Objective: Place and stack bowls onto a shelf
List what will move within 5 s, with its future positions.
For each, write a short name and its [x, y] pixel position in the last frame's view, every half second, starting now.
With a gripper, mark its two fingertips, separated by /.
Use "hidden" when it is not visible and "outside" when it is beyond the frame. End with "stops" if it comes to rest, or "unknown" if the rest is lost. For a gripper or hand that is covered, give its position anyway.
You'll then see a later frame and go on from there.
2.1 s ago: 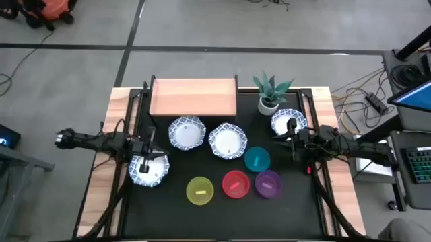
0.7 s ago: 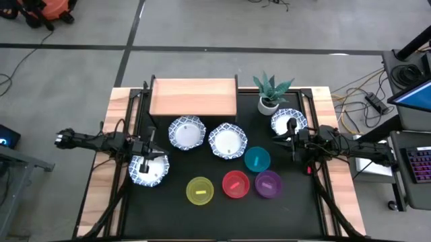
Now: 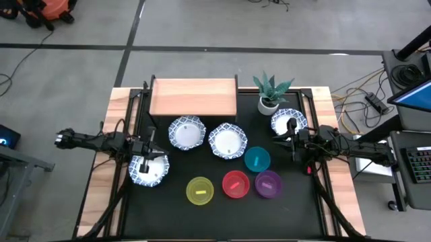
left gripper: [169, 152]/[169, 153] [169, 152]/[169, 153] [162, 145]/[161, 148] [153, 137]/[152, 142] [144, 129]/[142, 135] [176, 125]/[175, 128] [190, 135]/[193, 147] [187, 141]/[190, 151] [188, 143]/[190, 149] [189, 144]/[189, 147] [189, 136]/[189, 139]
right gripper: [272, 138]/[272, 140] [272, 138]/[272, 140] [276, 131]/[276, 134] [281, 123]/[281, 127] [287, 114]/[286, 119] [279, 112]/[278, 118] [279, 112]/[277, 118] stops

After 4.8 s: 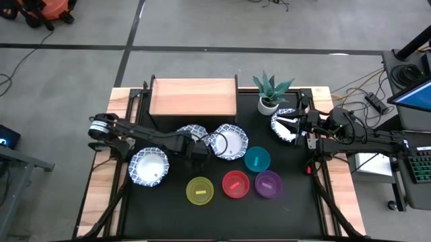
blue-and-white patterned bowl: [192, 141] [190, 103] [172, 86] [171, 88] stops
left gripper: [191, 151]/[192, 154] [185, 114]/[186, 117] [168, 96]/[168, 99] [166, 98]/[167, 100] [172, 105]/[173, 109] [182, 117]/[184, 123] [193, 128]/[195, 137] [194, 130]/[196, 139] [191, 130]/[193, 139] [188, 130]/[191, 138] [185, 129]/[188, 138]
right gripper: [277, 115]/[275, 120] [277, 115]/[275, 120] [277, 115]/[275, 120] [277, 115]/[275, 120] [273, 117]/[272, 122] [267, 120]/[266, 125] [261, 123]/[260, 127] [250, 141]/[253, 147] [253, 155]/[258, 161] [259, 168]/[266, 173] [265, 180]/[273, 185]

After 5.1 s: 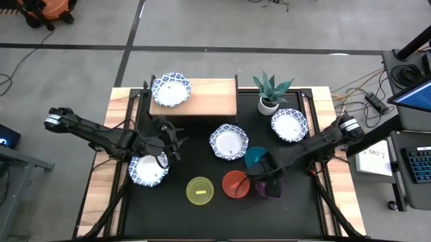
purple plastic bowl: [269, 184] [269, 184] [269, 186] [259, 180] [235, 146] [218, 99] [215, 90] stops
left gripper: [185, 129]/[188, 138] [185, 129]/[188, 138] [185, 129]/[188, 137] [184, 124]/[187, 133] [181, 119]/[185, 127] [178, 118]/[182, 126] [177, 118]/[181, 126] [178, 119]/[182, 127] [182, 128]/[185, 136] [187, 132]/[191, 140] [179, 144]/[183, 153]
right gripper: [266, 180]/[275, 185] [273, 180]/[281, 183] [277, 182]/[279, 184] [268, 177]/[270, 178] [243, 143]/[246, 145] [225, 97]/[228, 98] [222, 88]/[224, 89] [220, 85]/[227, 88] [222, 100]/[221, 108] [239, 132]/[240, 139] [247, 140]/[249, 146]

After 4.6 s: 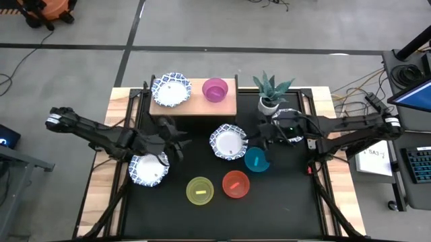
blue-and-white patterned bowl: [149, 167] [149, 167] [149, 167] [149, 167] [152, 168] [157, 169] [182, 133] [174, 91] [171, 84] stops
left gripper: [188, 132]/[192, 141] [176, 147]/[181, 156] [165, 162]/[169, 171] [157, 172]/[160, 179] [159, 175]/[161, 178] [163, 177]/[164, 180] [179, 146]/[181, 148] [170, 104]/[171, 107] [167, 96]/[168, 99] stops
right gripper: [242, 138]/[244, 145] [248, 140]/[250, 146] [254, 141]/[256, 147] [258, 142]/[260, 147] stops

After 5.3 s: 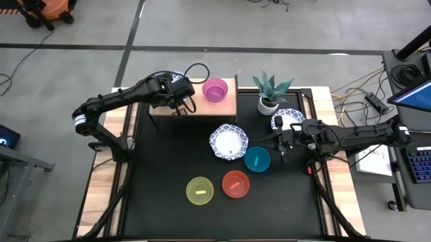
teal plastic bowl: [257, 159] [257, 159] [257, 159] [257, 159] [257, 159] [257, 159] [257, 159] [257, 159] [258, 160] [249, 142] [228, 99]
left gripper: [168, 98]/[169, 101] [166, 96]/[169, 103] [166, 93]/[169, 102] [180, 109]/[183, 119] [194, 125]/[197, 136] [195, 128]/[198, 139] [192, 127]/[195, 138] [191, 128]/[194, 138] [190, 125]/[193, 135] [184, 123]/[188, 133] [182, 123]/[187, 133]
right gripper: [258, 141]/[260, 147] [258, 141]/[260, 147] [258, 139]/[260, 145] [254, 139]/[255, 145] [249, 140]/[251, 145] [252, 145]/[256, 150] [256, 151]/[264, 155] [260, 155]/[268, 158] [264, 158]/[267, 159] [257, 139]/[259, 140] [236, 97]/[239, 99]

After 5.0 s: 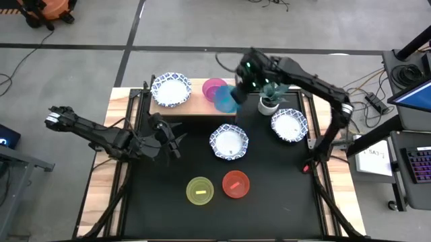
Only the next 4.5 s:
teal plastic bowl: [228, 99] [216, 85] [216, 86] [215, 88] stops
left gripper: [182, 123]/[187, 133] [181, 124]/[186, 134] [181, 124]/[186, 134] [181, 124]/[186, 134] [182, 124]/[187, 134] [187, 127]/[192, 138] [198, 133]/[203, 144] [209, 140]/[212, 152] [218, 147]/[220, 157] [219, 150]/[220, 155]
right gripper: [236, 97]/[239, 99] [224, 83]/[226, 85] [224, 82]/[226, 84] [222, 83]/[227, 86] [222, 87]/[227, 93] [232, 106]/[236, 115] [248, 133]/[250, 139] [254, 137]/[256, 142] [258, 141]/[261, 145] [258, 142]/[261, 145]

